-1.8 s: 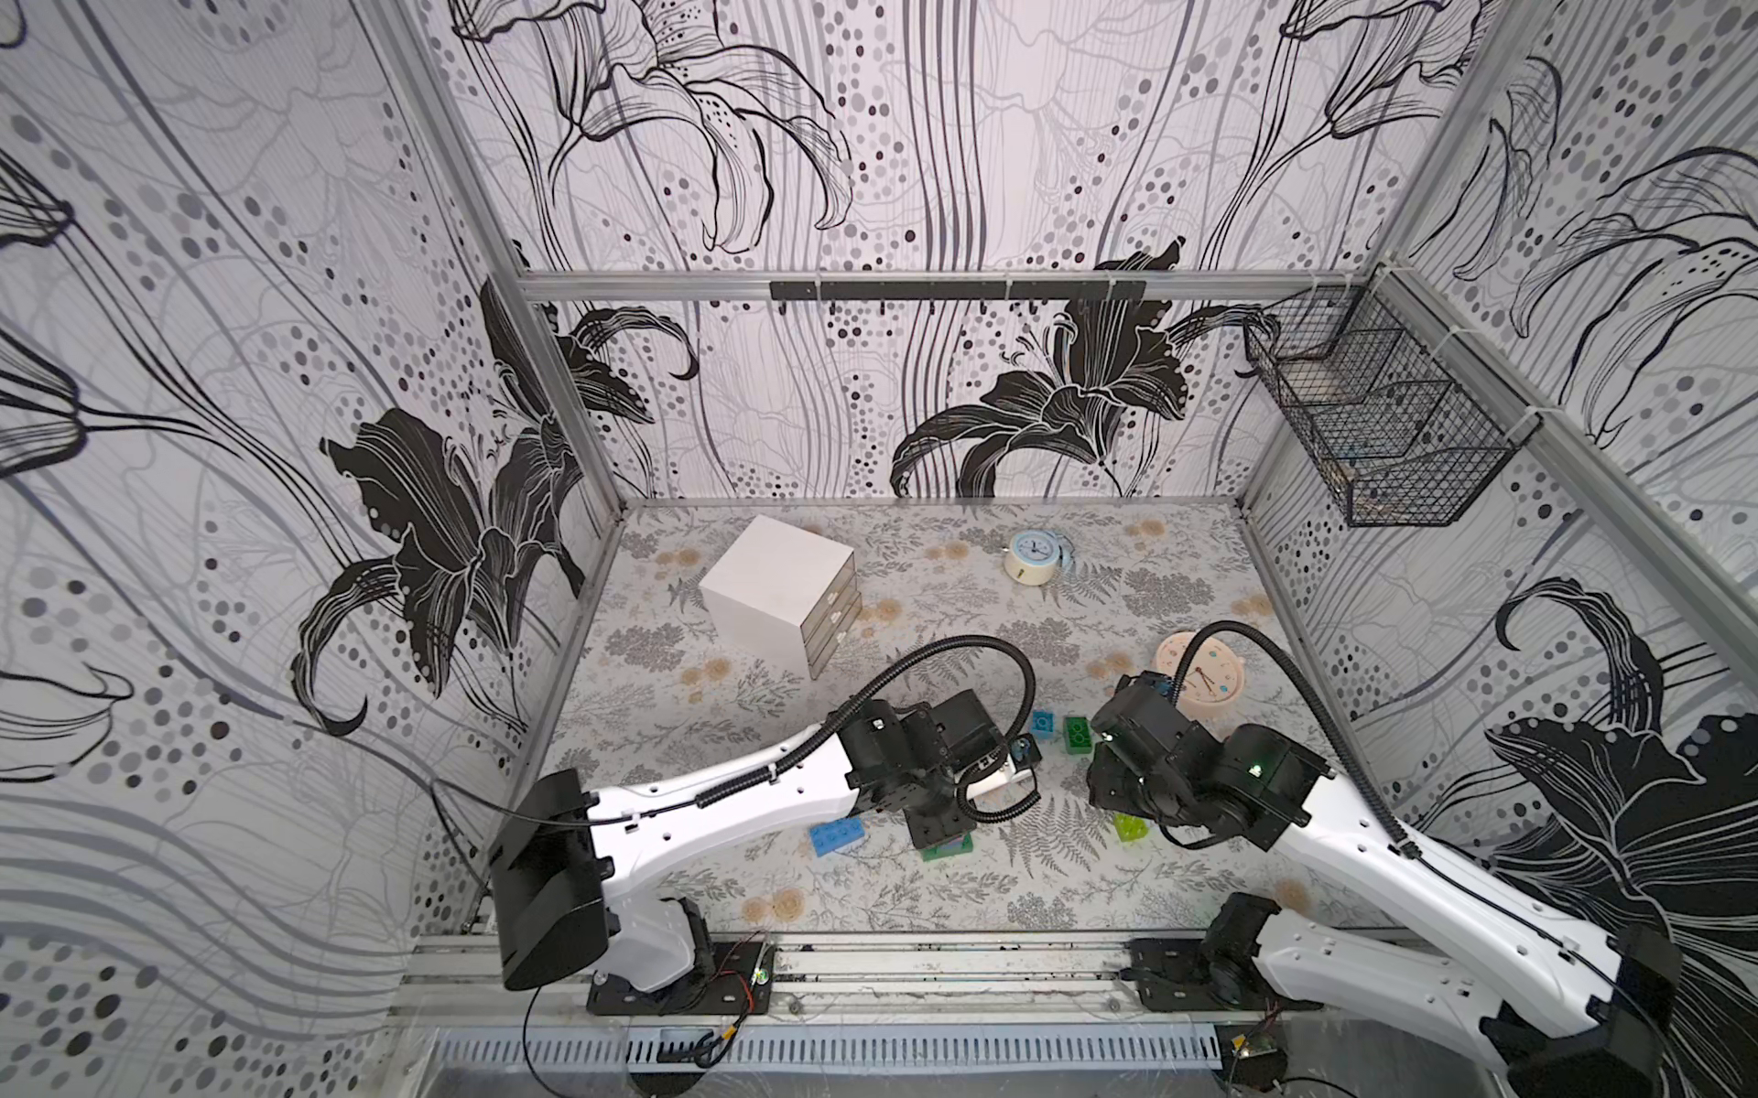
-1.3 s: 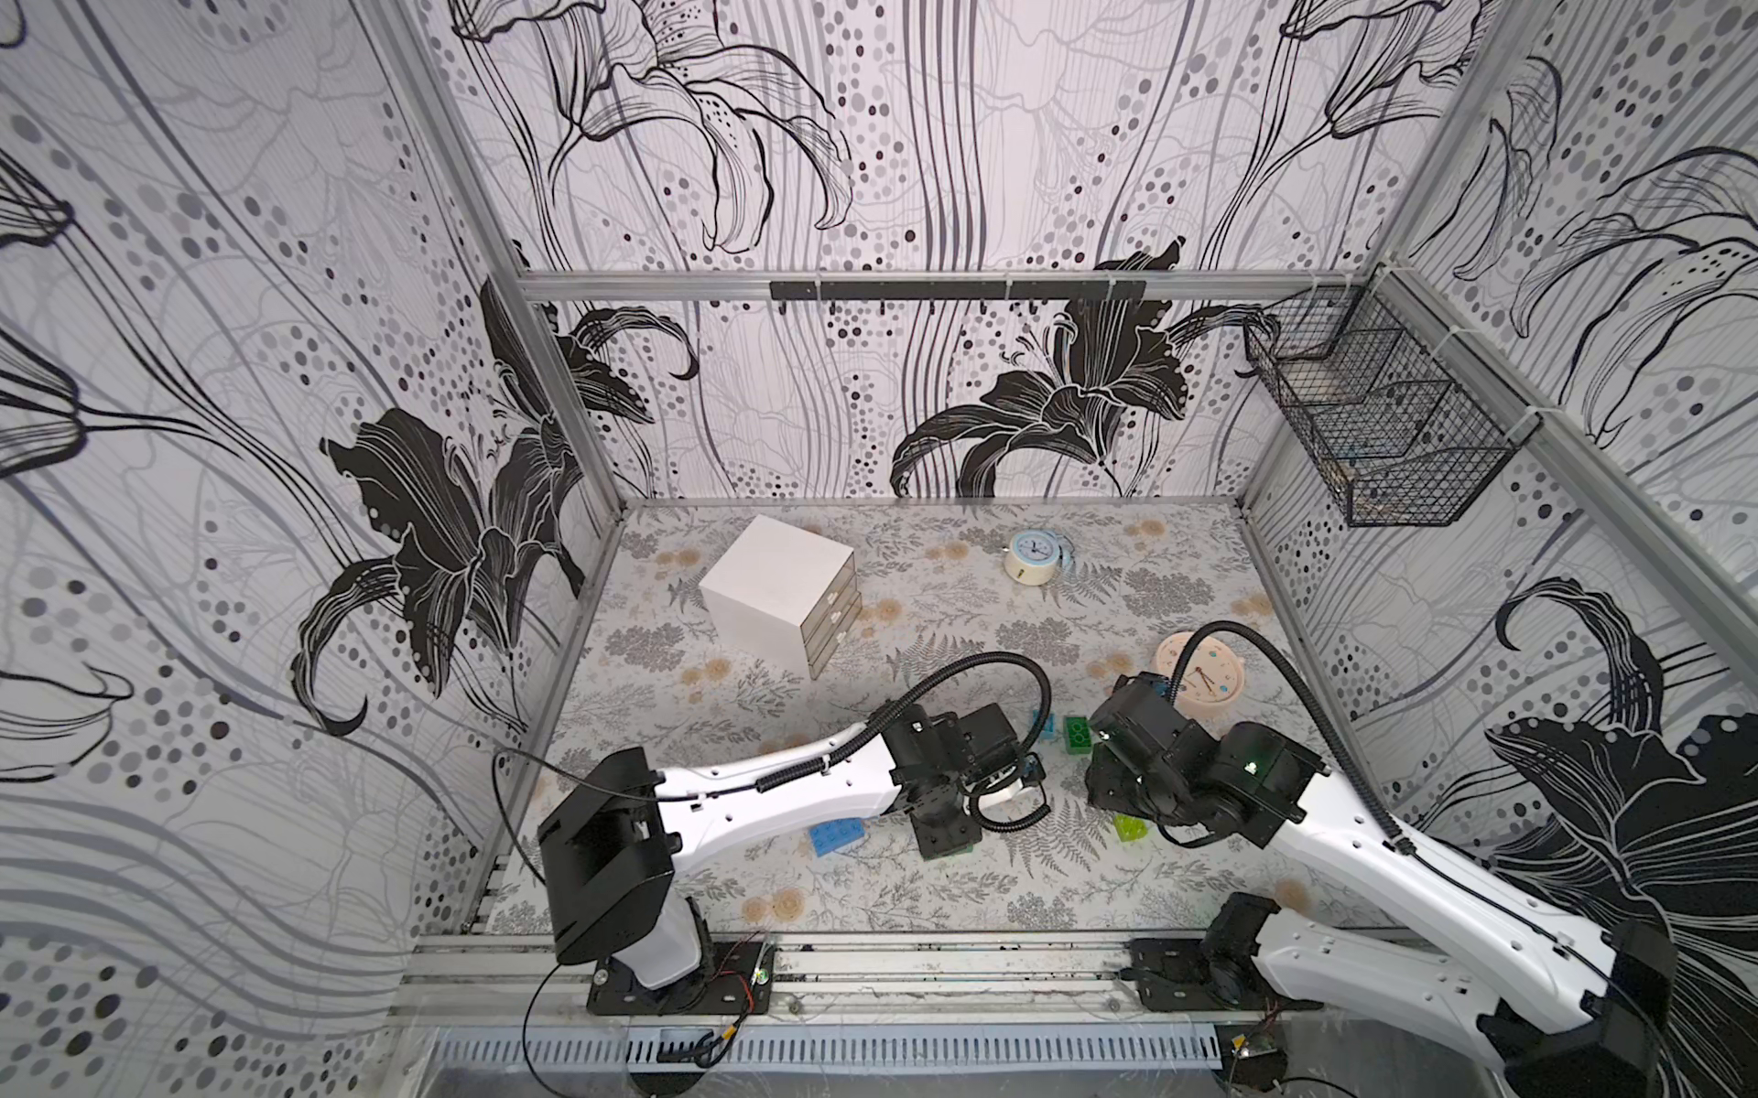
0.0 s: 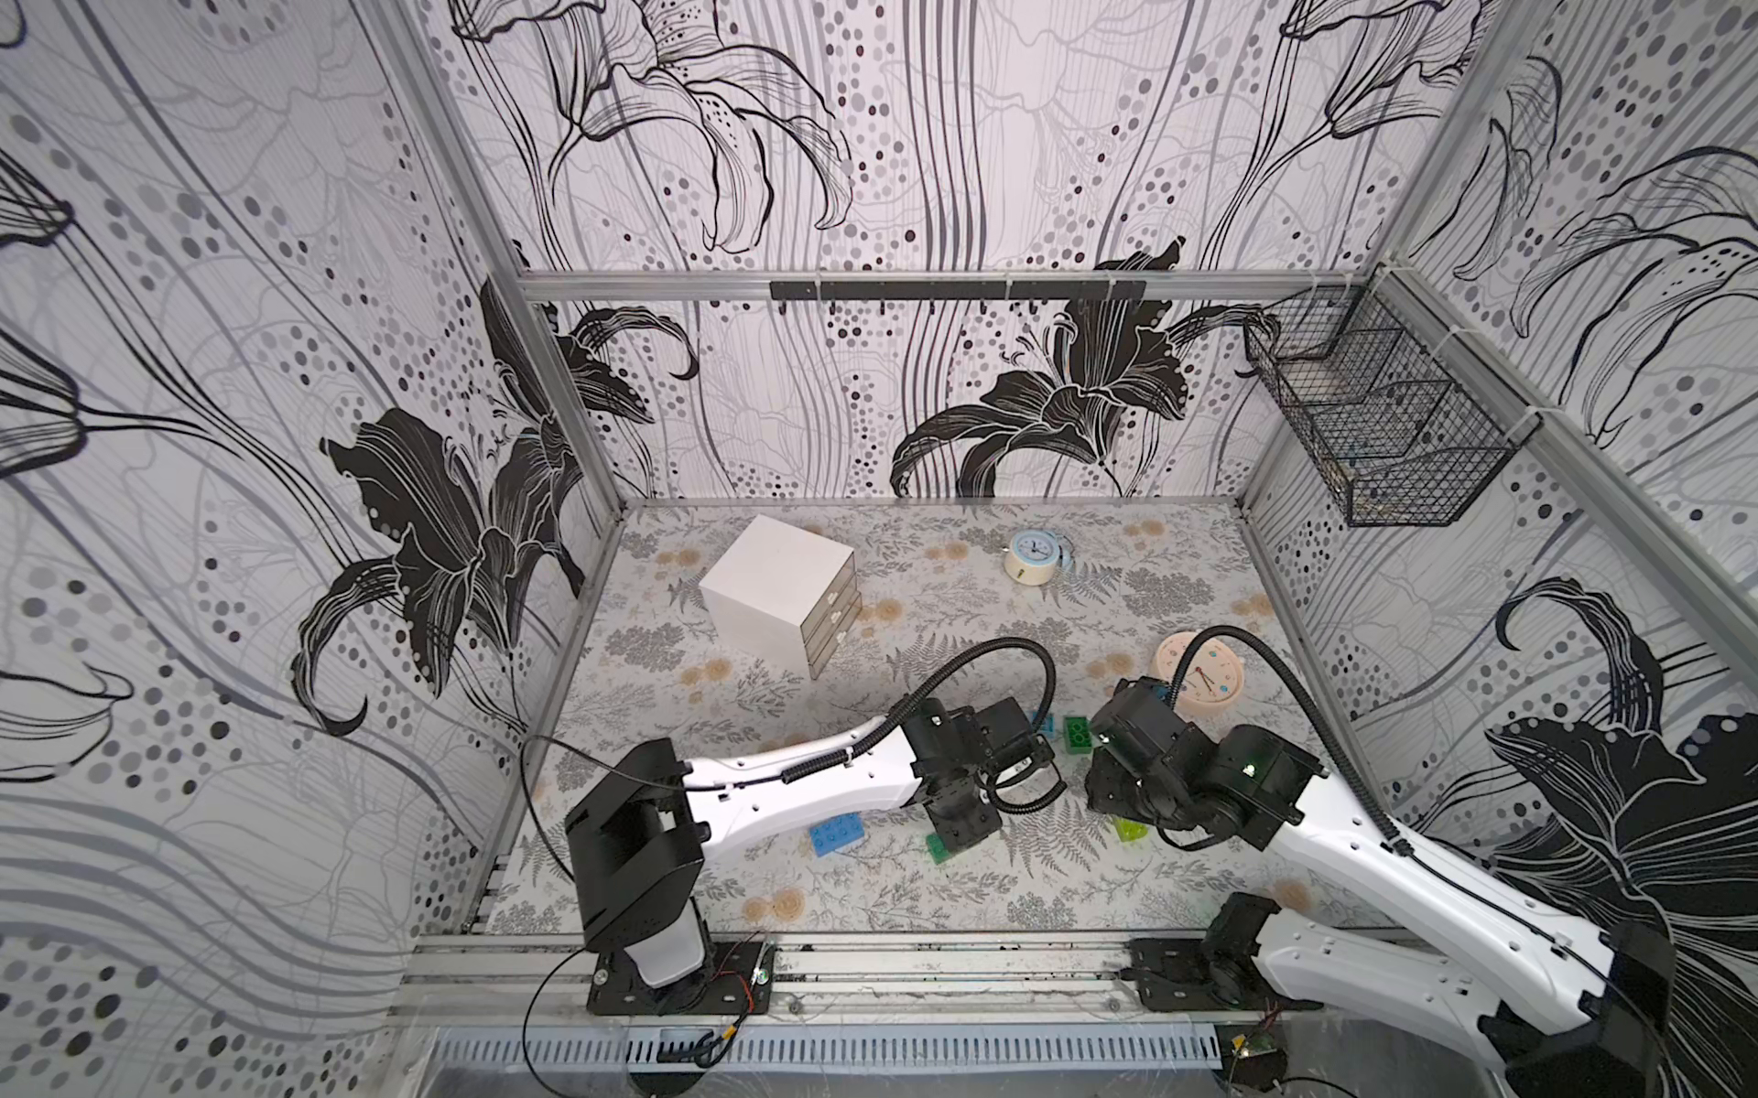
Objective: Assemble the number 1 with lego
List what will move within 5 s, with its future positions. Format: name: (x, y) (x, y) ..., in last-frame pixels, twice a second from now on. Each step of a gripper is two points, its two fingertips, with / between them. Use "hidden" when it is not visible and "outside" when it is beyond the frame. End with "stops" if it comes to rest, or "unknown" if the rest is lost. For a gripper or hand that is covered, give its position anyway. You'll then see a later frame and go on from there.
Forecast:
long green lego brick: (950, 843) (950, 843) (944, 841) (937, 837) (929, 836) (934, 832) (934, 832) (934, 832) (935, 829) (940, 814) (946, 799)
robot's left gripper: (959, 806)/(970, 829) (968, 802)/(983, 822) (961, 796)/(976, 817) (953, 793)/(968, 814) (938, 785)/(954, 804) (940, 782)/(958, 797) (937, 780)/(955, 794) (932, 778)/(950, 792) (932, 780)/(951, 793) (931, 764)/(951, 776) (928, 747)/(950, 755)
robot's right gripper: (1086, 785)/(1130, 794) (1086, 785)/(1130, 794) (1087, 784)/(1130, 794) (1083, 786)/(1126, 796) (1003, 826)/(1039, 807) (947, 869)/(973, 823) (938, 854)/(965, 810) (926, 847)/(951, 809) (945, 842)/(971, 811) (1031, 810)/(1056, 838) (971, 779)/(986, 830)

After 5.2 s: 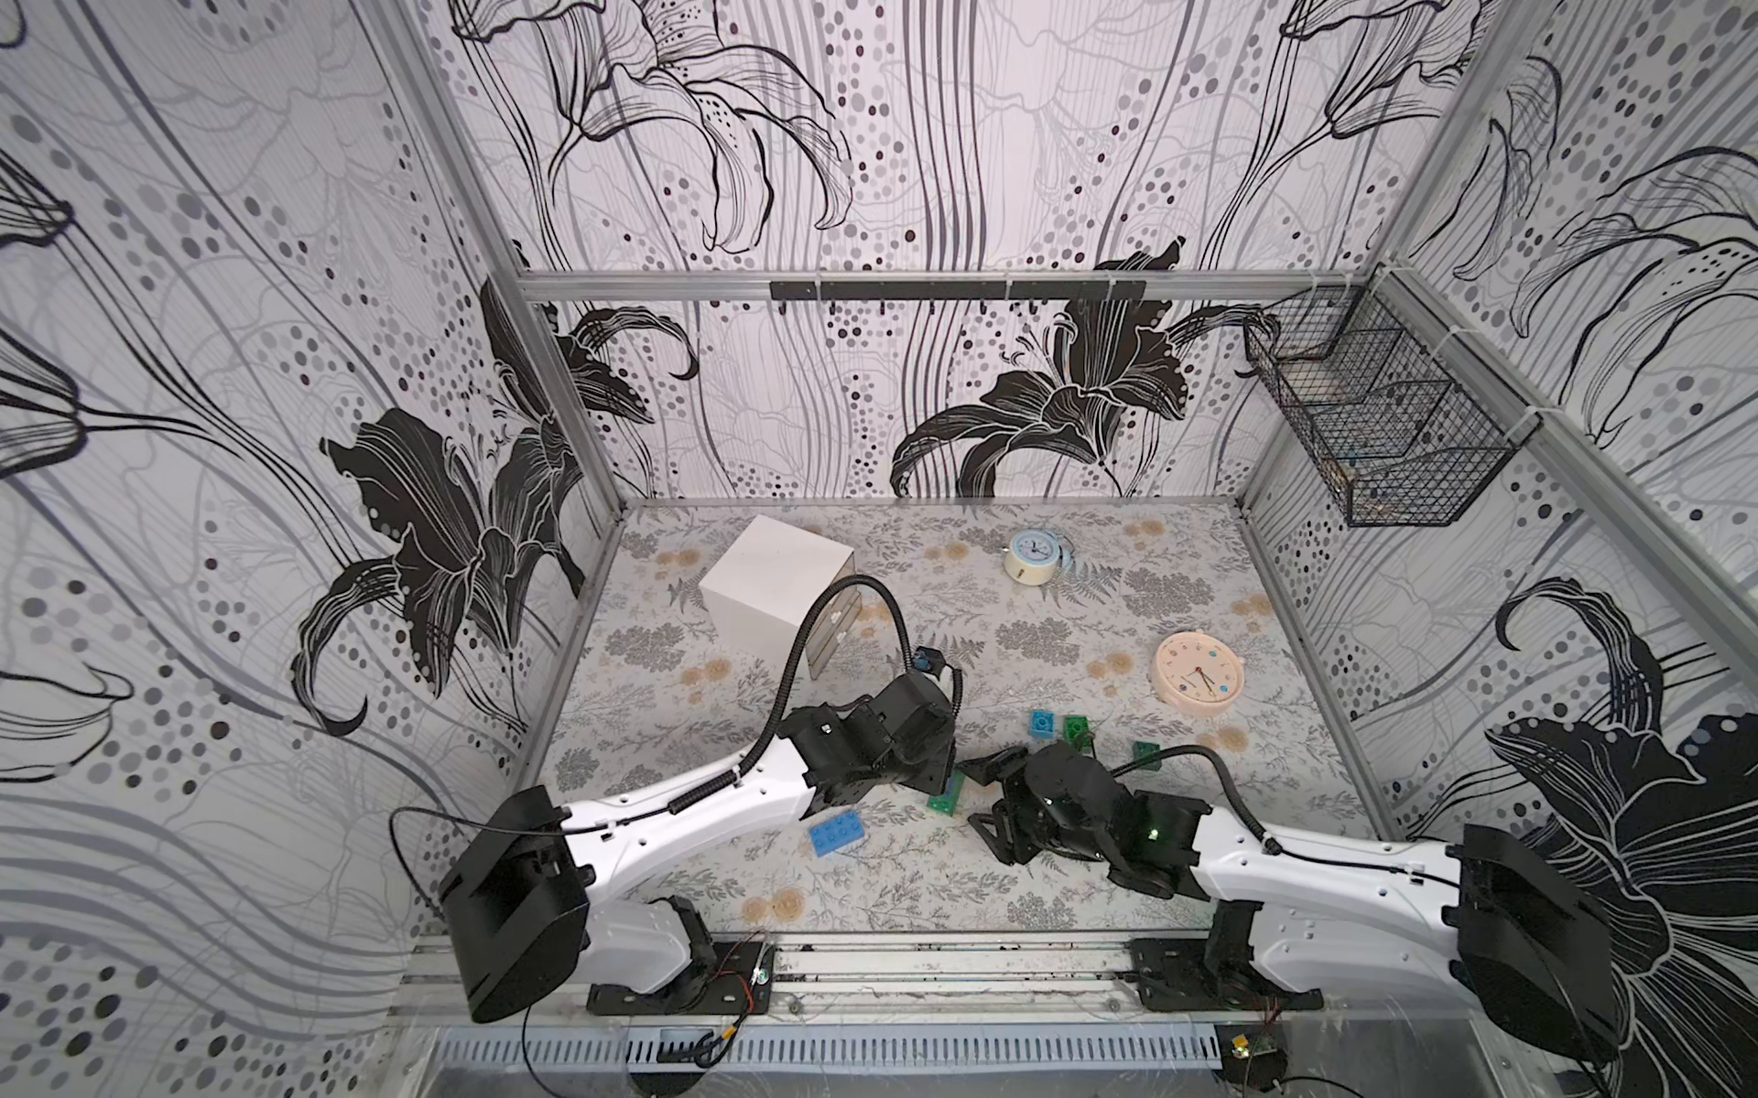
long green lego brick: (948, 793) (930, 781) (912, 769) (915, 780) (918, 777) (933, 799) (930, 815) (913, 817) stops
pink lego brick: hidden hidden (884, 752) (887, 755) (893, 752) (906, 774) (903, 790) (883, 793) stops
small dark blue lego brick: hidden hidden (898, 760) (901, 766) (904, 763) (919, 785) (916, 800) (898, 802) stops
small light blue lego brick: hidden hidden (884, 719) hidden hidden hidden (851, 715) (837, 720) (834, 734) (831, 746) (822, 768)
robot's left gripper: (927, 745)/(949, 751) (859, 718)/(881, 716) (873, 723)/(893, 722) (877, 726)/(897, 724) (879, 724)/(898, 722) (867, 716)/(886, 713) (839, 706)/(858, 702) (824, 713)/(845, 710) (822, 723)/(843, 719) (818, 737)/(839, 733) (820, 763)/(840, 759)
robot's right gripper: (960, 768)/(971, 818) (953, 729)/(995, 708) (906, 785)/(920, 728) (888, 772)/(898, 728) (886, 771)/(893, 739) (892, 778)/(897, 753) (896, 804)/(901, 780) (881, 805)/(887, 782) (895, 819)/(904, 788) (908, 765)/(924, 742) (970, 803)/(999, 804)

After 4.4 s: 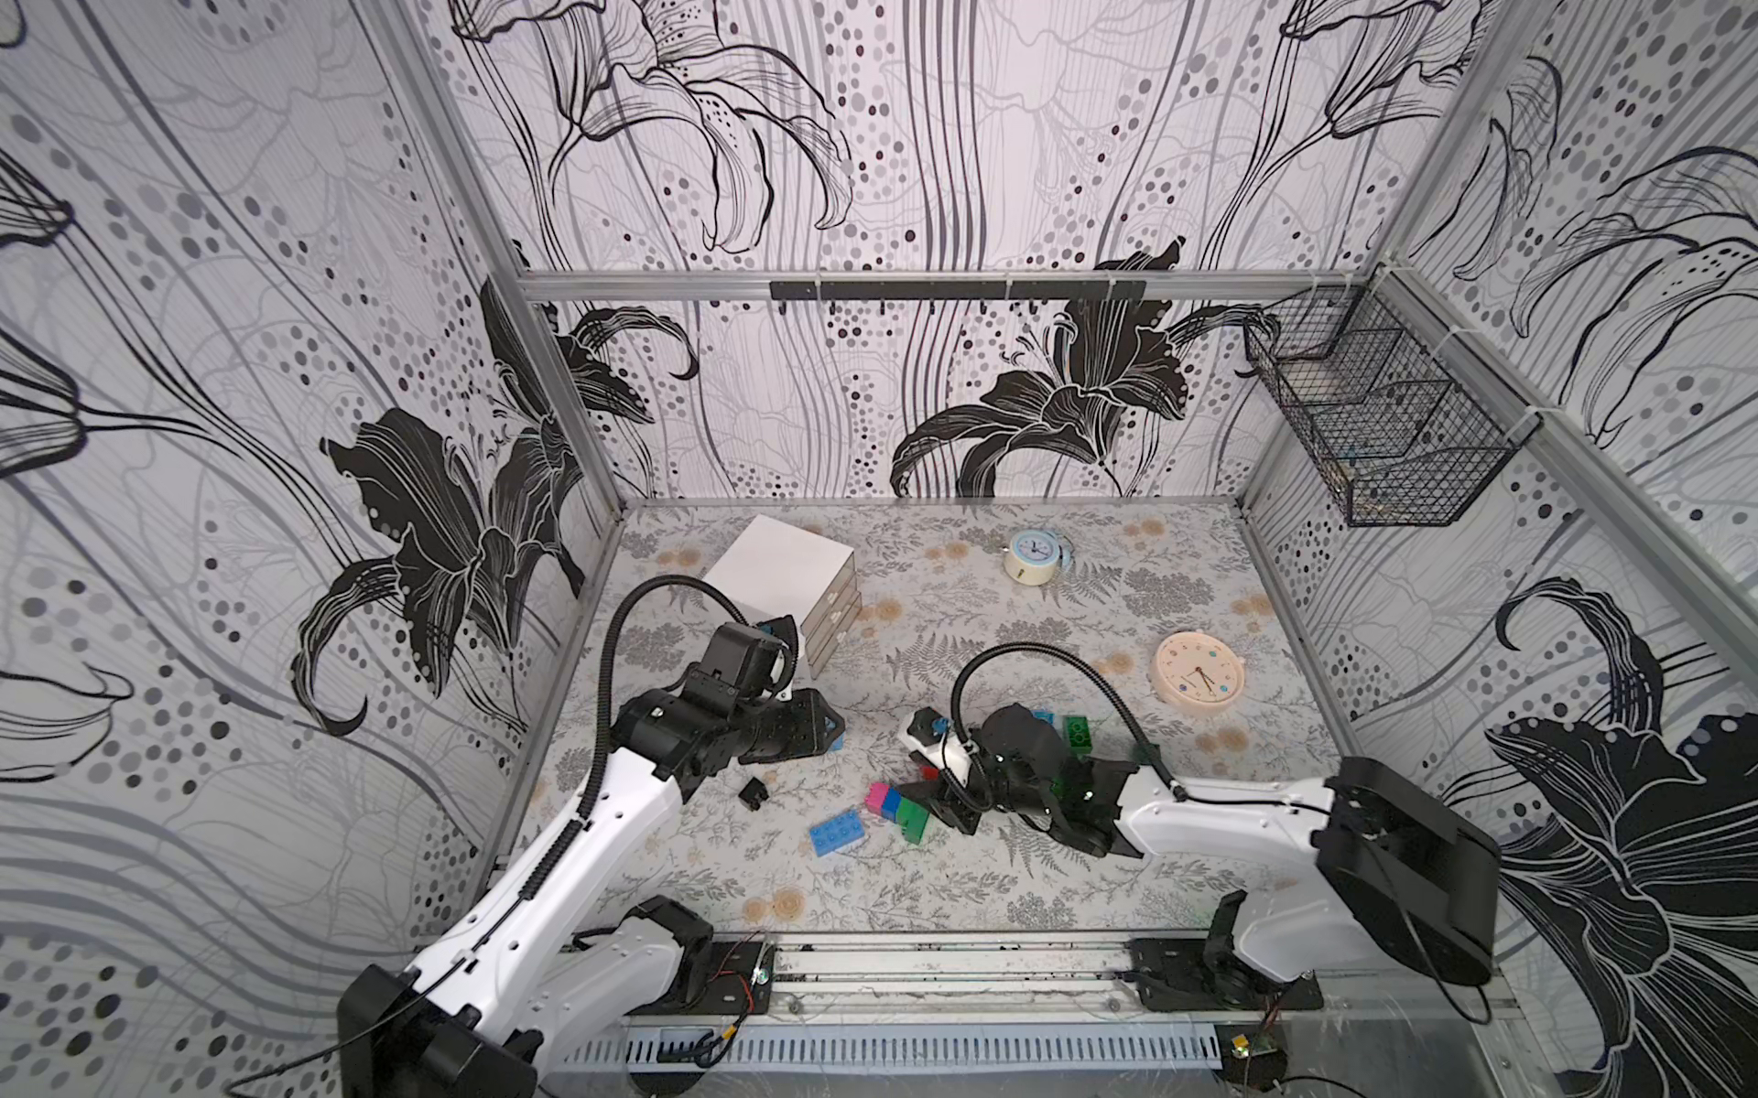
small light blue lego brick: (832, 741) (824, 763) (819, 777) (819, 777) (819, 777) (819, 777) (819, 777) hidden hidden hidden hidden
robot's left gripper: (820, 730)/(840, 726) (823, 758)/(843, 753) (811, 770)/(832, 769) (798, 739)/(848, 734) (790, 730)/(838, 720) (789, 733)/(835, 724) (790, 734)/(836, 725) (795, 738)/(839, 730) (833, 766)/(877, 761) (846, 790)/(890, 778) (860, 797)/(895, 786)
robot's right gripper: (899, 790)/(913, 760) (962, 800)/(989, 798) (964, 803)/(998, 810) (910, 792)/(947, 804) (911, 796)/(943, 810) (908, 783)/(945, 802) (912, 780)/(936, 792) (913, 781)/(928, 789) (900, 778)/(914, 786) (889, 777)/(901, 785) (887, 773)/(899, 781)

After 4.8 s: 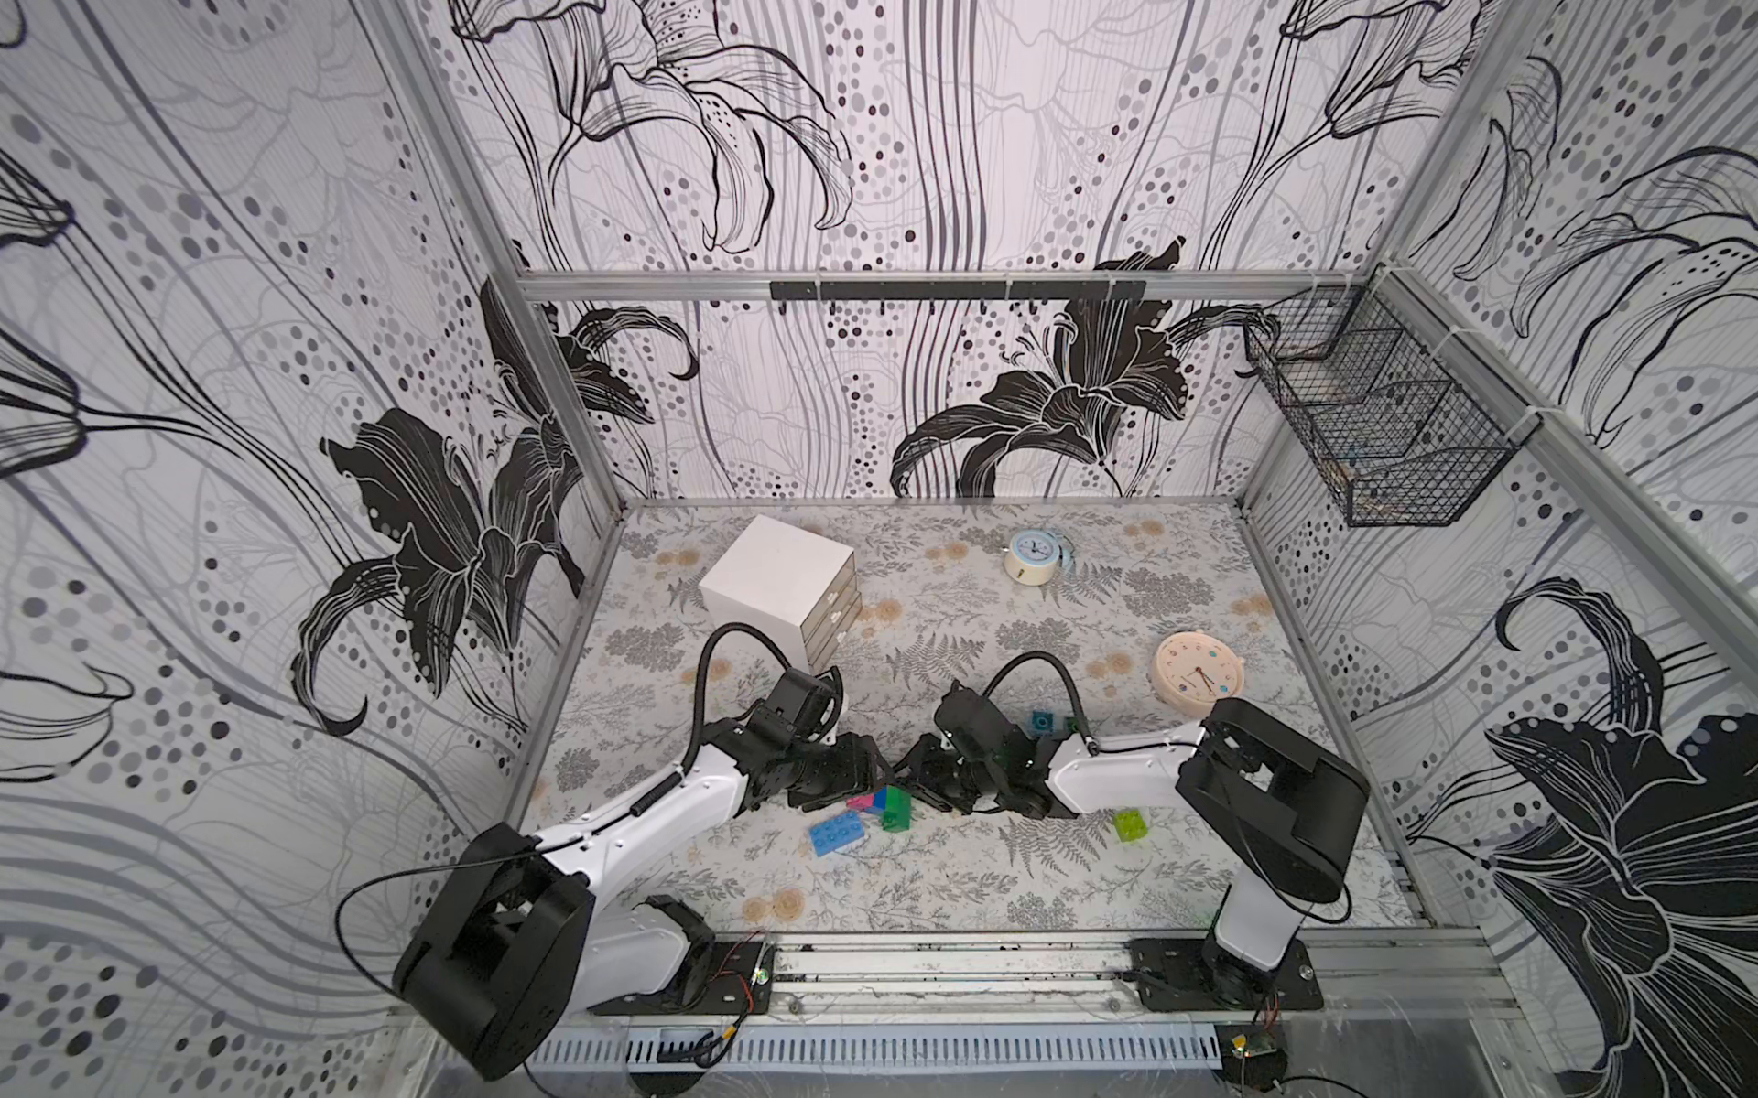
long green lego brick: (896, 807) (891, 803) (892, 800) (891, 800) (893, 796) (893, 799) (894, 803) (905, 811) (929, 815) stops
small dark blue lego brick: (879, 802) (877, 795) (878, 790) (875, 780) (862, 766) hidden hidden hidden hidden hidden hidden
robot's left gripper: (856, 789)/(894, 777) (867, 798)/(895, 789) (875, 794)/(894, 790) (873, 796)/(892, 793) (845, 769)/(865, 765) (767, 762)/(790, 754) (762, 765)/(785, 757) (771, 762)/(794, 754) (787, 752)/(808, 744) (811, 770)/(833, 769) (820, 761)/(842, 759)
robot's right gripper: (888, 777)/(901, 784) (884, 770)/(896, 777) (884, 769)/(895, 777) (885, 758)/(910, 777) (899, 738)/(934, 751) (879, 786)/(922, 782) (879, 799)/(903, 796) (895, 809)/(909, 813) (922, 810)/(951, 822) (949, 792)/(988, 801) (929, 810)/(956, 810)

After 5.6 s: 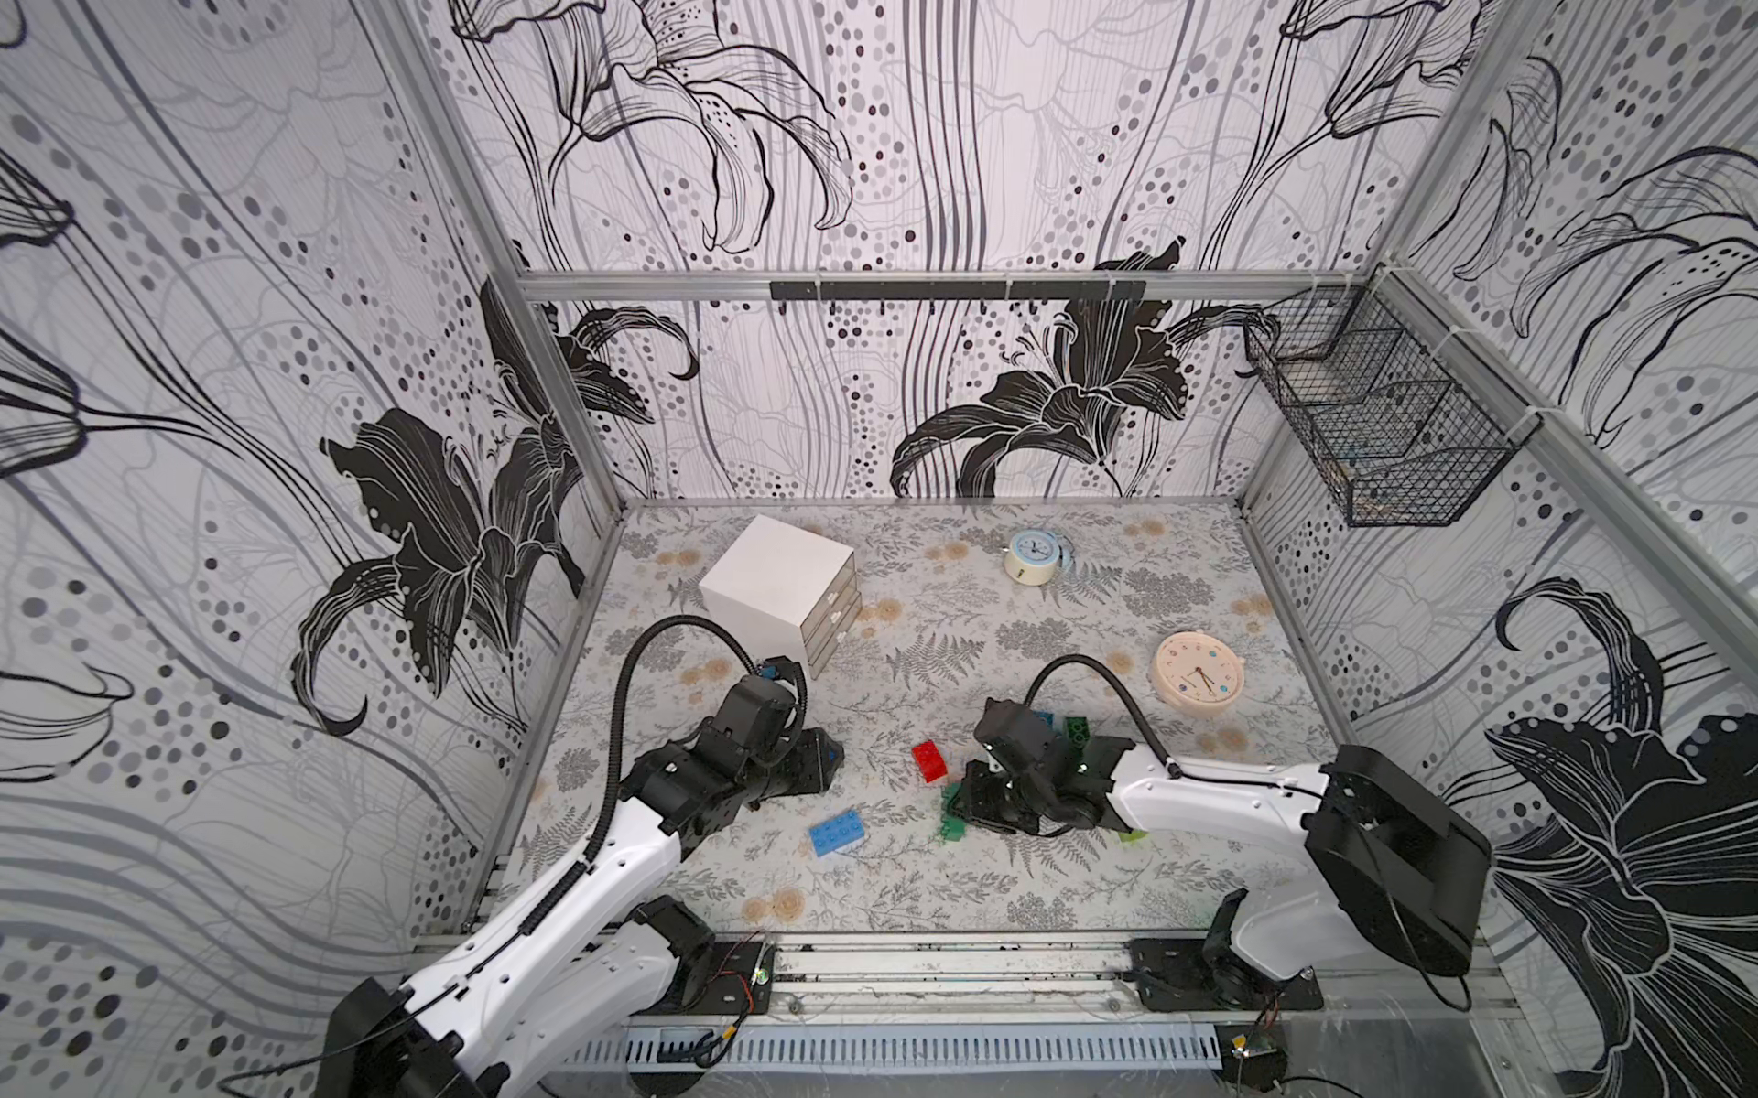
long green lego brick: (953, 813) (981, 808) (1009, 807) (1042, 820) (1068, 830) (1064, 829) (1025, 810) (994, 799) (990, 780) (978, 732) (977, 713)
robot's left gripper: (821, 758)/(842, 755) (825, 752)/(846, 749) (829, 751)/(850, 749) (833, 752)/(854, 750) (841, 752)/(861, 751) (845, 750)/(866, 748) (831, 752)/(854, 750) (837, 754)/(875, 757) (845, 714)/(891, 716) (936, 752)/(979, 761) (954, 743)/(983, 747)
robot's right gripper: (951, 811)/(962, 814) (976, 808)/(989, 816) (1006, 806)/(1014, 813) (1039, 821)/(1047, 828) (1063, 830)/(1078, 848) (1054, 819)/(1083, 847) (998, 798)/(1010, 804) (982, 794)/(995, 799) (977, 785)/(988, 789) (959, 732)/(967, 737) (959, 718)/(966, 725)

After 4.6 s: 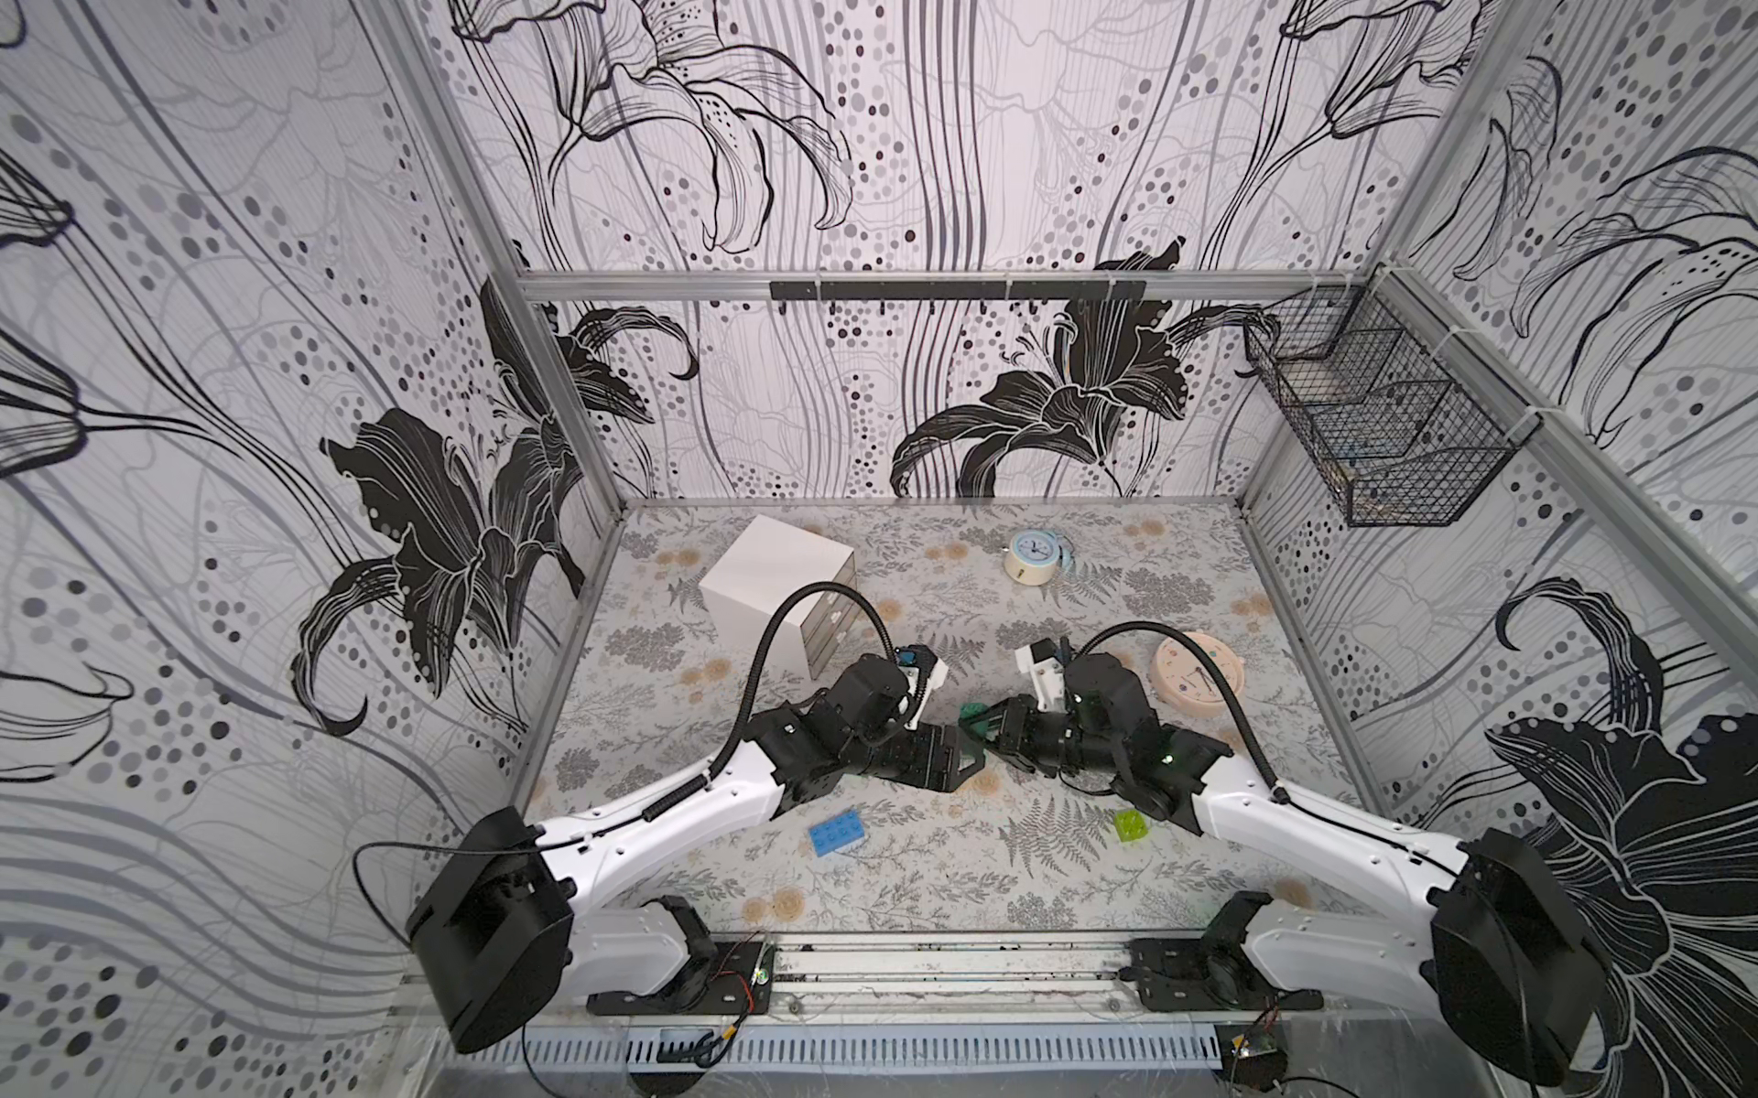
long green lego brick: (975, 722) (978, 711) (978, 755) (991, 798) stops
pink lego brick: hidden hidden (857, 749) (857, 749) (857, 749) (857, 749) (857, 749) hidden hidden hidden (973, 756)
small dark blue lego brick: hidden hidden hidden hidden hidden hidden (857, 763) hidden hidden (893, 770) (970, 771)
robot's left gripper: (940, 753)/(983, 761) (961, 741)/(983, 744) (941, 751)/(960, 762) (970, 821)/(978, 844) (964, 792)/(981, 849) (861, 691)/(920, 720) (696, 707)/(753, 674) (668, 744)/(723, 702) (667, 746)/(721, 704) (668, 745)/(721, 704) (688, 727)/(742, 693)
robot's right gripper: (960, 727)/(968, 733) (959, 716)/(966, 723) (1008, 706)/(1042, 728) (1082, 740)/(1125, 762) (1087, 744)/(1131, 764) (1003, 746)/(1040, 726) (864, 765)/(881, 721) (844, 765)/(858, 725) (856, 771)/(864, 745) (865, 769)/(869, 749) (992, 785)/(988, 762)

